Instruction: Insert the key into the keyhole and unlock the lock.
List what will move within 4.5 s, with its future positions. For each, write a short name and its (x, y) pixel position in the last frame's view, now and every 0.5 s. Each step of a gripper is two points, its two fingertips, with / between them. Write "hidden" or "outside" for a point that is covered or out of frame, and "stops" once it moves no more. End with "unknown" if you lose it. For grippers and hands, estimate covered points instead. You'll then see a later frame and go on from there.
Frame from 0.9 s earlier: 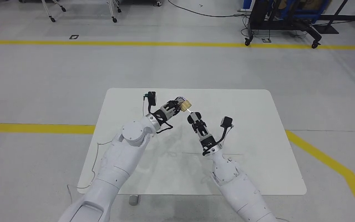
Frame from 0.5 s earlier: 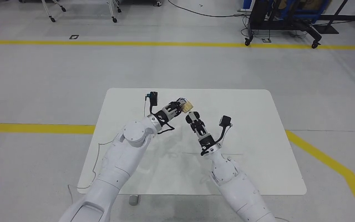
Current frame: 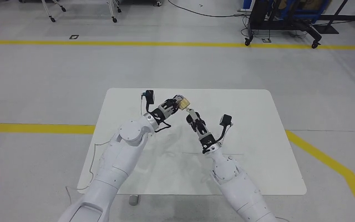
brass padlock: (183, 103) (184, 103) (185, 104) (187, 105) (188, 107) (190, 110) (190, 110) (190, 118) (194, 128) (195, 132)
small silver key: (187, 109) (188, 109) (189, 111) (191, 112) (192, 114) (194, 117) (195, 118) (193, 125) (199, 131) (200, 132)
robot's left gripper: (184, 97)/(184, 97) (185, 98)/(185, 98) (188, 100)/(188, 100) (189, 100)/(189, 100) (189, 101)/(189, 100) (192, 103)/(192, 102) (192, 102)/(192, 102) (188, 110)/(189, 110) (190, 130)/(190, 129) (183, 122)/(201, 117)
robot's right gripper: (191, 109)/(191, 113) (197, 112)/(187, 125) (192, 115)/(186, 123) (191, 112)/(187, 118) (190, 112)/(189, 113) (192, 114)/(192, 115) (195, 116)/(195, 116) (241, 110)/(216, 124) (265, 115)/(236, 126) (267, 113)/(238, 124)

